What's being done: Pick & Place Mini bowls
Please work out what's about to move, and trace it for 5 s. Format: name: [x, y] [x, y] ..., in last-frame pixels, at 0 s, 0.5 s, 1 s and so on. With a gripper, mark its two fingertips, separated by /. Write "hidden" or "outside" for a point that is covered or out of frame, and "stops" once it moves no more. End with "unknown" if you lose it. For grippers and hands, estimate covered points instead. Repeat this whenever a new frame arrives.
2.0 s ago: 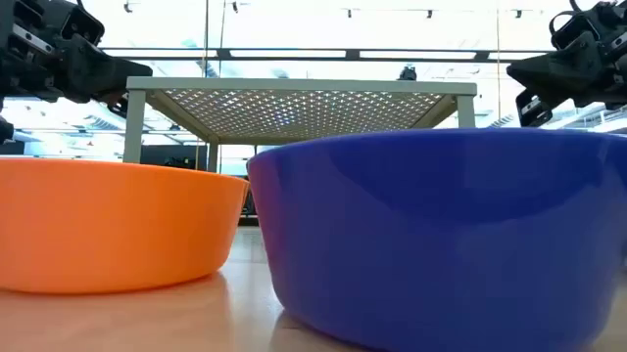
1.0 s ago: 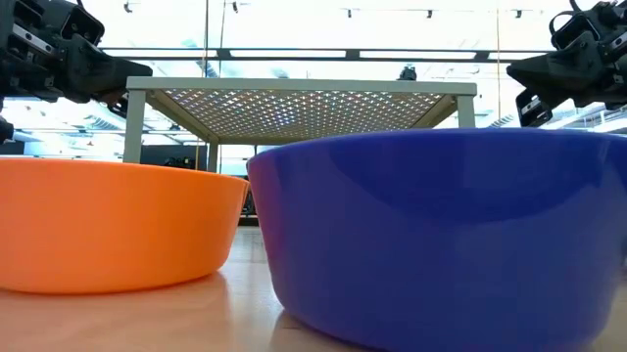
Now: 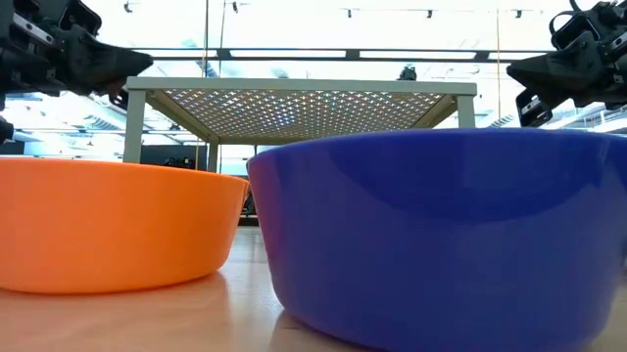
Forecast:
orange bowl: [98, 224] [98, 224] [98, 224] [98, 224] [98, 224] [98, 224] [116, 222] [165, 2] [246, 2] [249, 59] [247, 97]
robot's left gripper: [148, 59]/[148, 58] outside outside outside [18, 44]/outside [47, 191]/outside outside outside outside [239, 42]/[239, 42] [235, 83]/[234, 83]

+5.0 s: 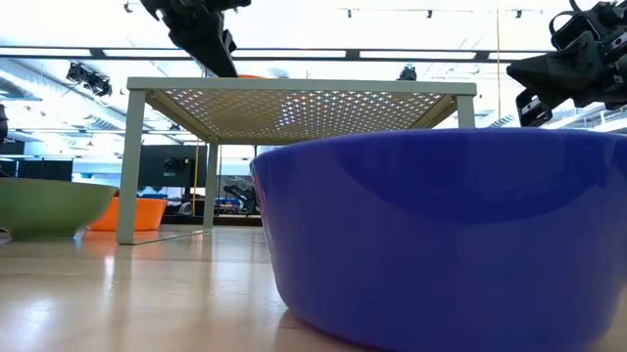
robot's left gripper: [235, 83]/[234, 83] [242, 81]/[238, 78] outside [174, 38]/[161, 24] [135, 27]/outside [150, 23]/outside [153, 27]/[127, 2] [152, 27]/[126, 3] [150, 26]/[123, 1] [150, 31]/[122, 7] [151, 33]/[124, 9]
robot's right gripper: [511, 68]/[507, 71] [511, 68]/[507, 71] [511, 68]/[507, 71] [511, 68]/[507, 71] [511, 68]/[507, 71] [510, 58]/[506, 61] outside outside [575, 57]/[574, 57] [616, 133]/[596, 136] outside

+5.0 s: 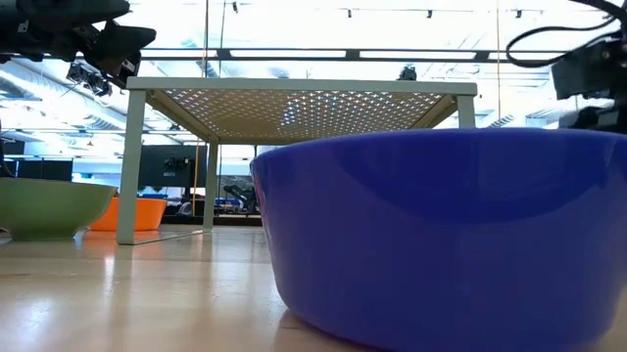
blue bowl: hidden hidden [598, 149] [518, 132] [439, 115] [360, 98] [362, 101] [362, 103] [361, 103] stops
robot's left gripper: [151, 33]/[124, 9] [151, 34]/[124, 10] [152, 34]/[125, 11] [152, 34]/[125, 11] [153, 39]/[128, 17] [153, 41]/[128, 19] stops
robot's right gripper: outside outside [618, 124]/[617, 124] [437, 11]/[437, 12] [370, 67]/[370, 67] [379, 83]/[378, 83] [364, 75]/[363, 75] [393, 46]/[391, 51] [426, 104]/[428, 104] [411, 102]/[412, 102] outside/[433, 6]

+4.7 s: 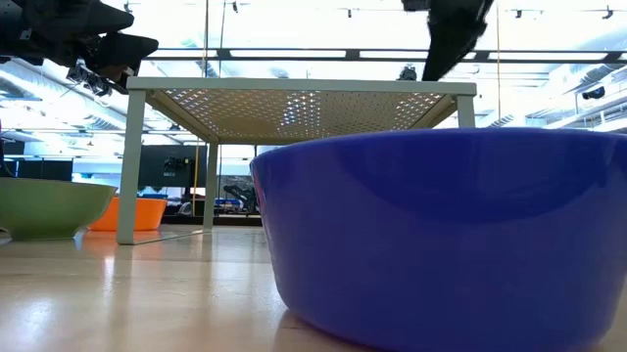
green bowl: hidden hidden hidden hidden hidden hidden hidden hidden hidden [47, 173] [156, 121]
robot's left gripper: [153, 43]/[128, 21] [148, 37]/[120, 14] outside outside outside outside outside outside outside outside outside
robot's right gripper: [425, 83]/[426, 85] outside outside outside outside outside outside outside outside outside outside

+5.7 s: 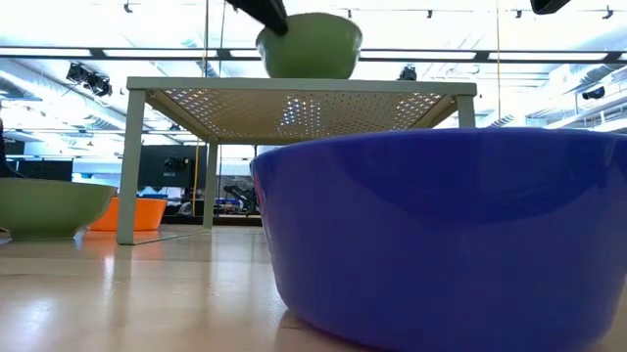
green bowl: [309, 49] [297, 54] stops
green bowl: [46, 208] [46, 208] [46, 208] [46, 208] [46, 208] [46, 208] [46, 208] [53, 208] [73, 208] stops
blue bowl: hidden hidden hidden hidden hidden hidden hidden hidden hidden [0, 179] [1, 195]
robot's left gripper: [279, 27]/[278, 27] [265, 40]/[263, 40] [265, 37]/[257, 37] outside outside outside outside outside outside outside outside

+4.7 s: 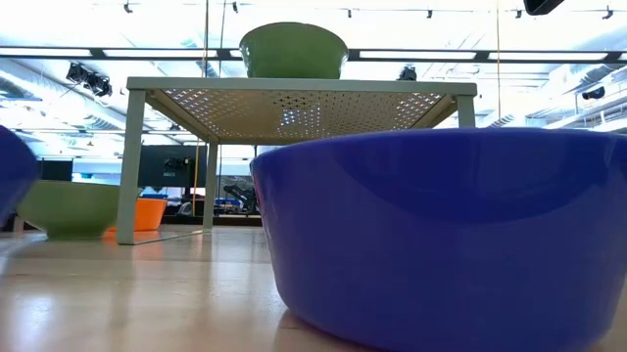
blue bowl: [0, 179] [2, 206] [4, 210] [5, 213] [49, 119] [108, 24] [146, 26] [185, 28] [210, 20] [226, 5] hidden

